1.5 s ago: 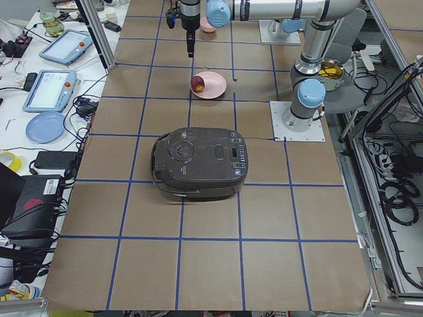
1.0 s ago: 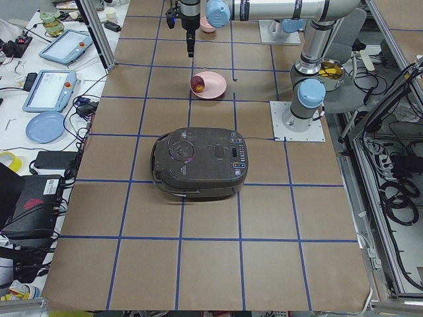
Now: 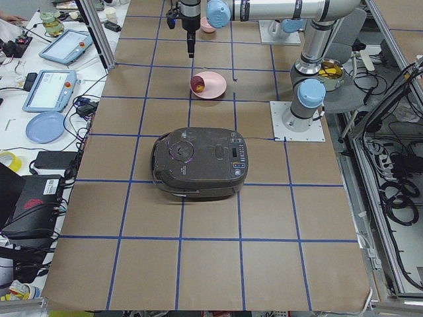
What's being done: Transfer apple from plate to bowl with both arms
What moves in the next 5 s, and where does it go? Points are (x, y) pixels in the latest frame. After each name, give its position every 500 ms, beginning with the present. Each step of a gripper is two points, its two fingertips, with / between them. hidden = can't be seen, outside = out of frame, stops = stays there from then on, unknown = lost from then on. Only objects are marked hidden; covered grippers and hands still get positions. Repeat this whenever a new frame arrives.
robot's left gripper: (192, 59)/(192, 46) (192, 59)/(193, 47) (192, 60)/(192, 47) (192, 61)/(192, 48) (192, 63)/(191, 51) (192, 64)/(192, 52) (194, 65)/(193, 53) (198, 76)/(197, 64) (197, 84)/(194, 72) (198, 88)/(195, 76) (199, 90)/(197, 80)
robot's right gripper: outside outside outside outside outside outside (203, 15)/(204, 8) (208, 21)/(208, 18) (208, 19)/(208, 19) (203, 21)/(203, 21) (204, 37)/(204, 36)

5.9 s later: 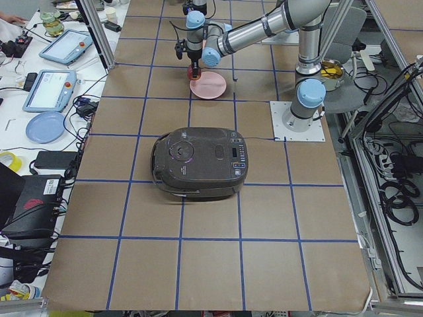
red apple: (194, 73) (196, 57) (199, 48) (203, 42) (206, 47) stops
robot's left gripper: (195, 80)/(194, 72) (196, 65)/(195, 56) (200, 49)/(197, 40) (205, 47)/(202, 37) (207, 50)/(204, 42) (208, 54)/(204, 45) (205, 51)/(201, 39) (199, 52)/(199, 39) (192, 56)/(195, 44) (189, 55)/(190, 42) (189, 54)/(190, 41)
robot's right gripper: (202, 40)/(203, 35) (187, 9)/(189, 0) outside stops

